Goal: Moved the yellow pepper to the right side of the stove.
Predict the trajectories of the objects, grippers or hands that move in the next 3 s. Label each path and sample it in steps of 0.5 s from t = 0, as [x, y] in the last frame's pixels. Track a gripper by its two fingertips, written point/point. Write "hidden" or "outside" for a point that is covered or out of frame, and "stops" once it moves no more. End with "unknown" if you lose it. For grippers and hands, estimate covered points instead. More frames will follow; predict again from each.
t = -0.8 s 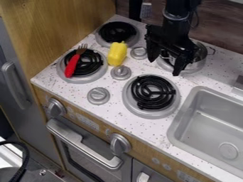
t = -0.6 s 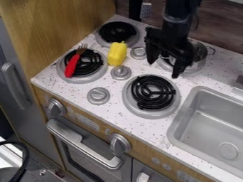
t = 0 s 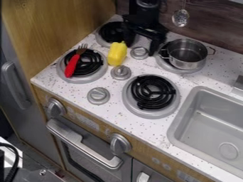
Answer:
yellow pepper: [117, 54] [117, 54] [117, 54] [115, 53] [134, 52] [150, 70] [156, 89]
black robot gripper: [128, 46]/[151, 55] [115, 50]/[137, 56] [104, 56]/[126, 60] [104, 58]/[122, 61] [121, 57]/[140, 62] [136, 75]/[157, 81] [141, 94]/[165, 100]

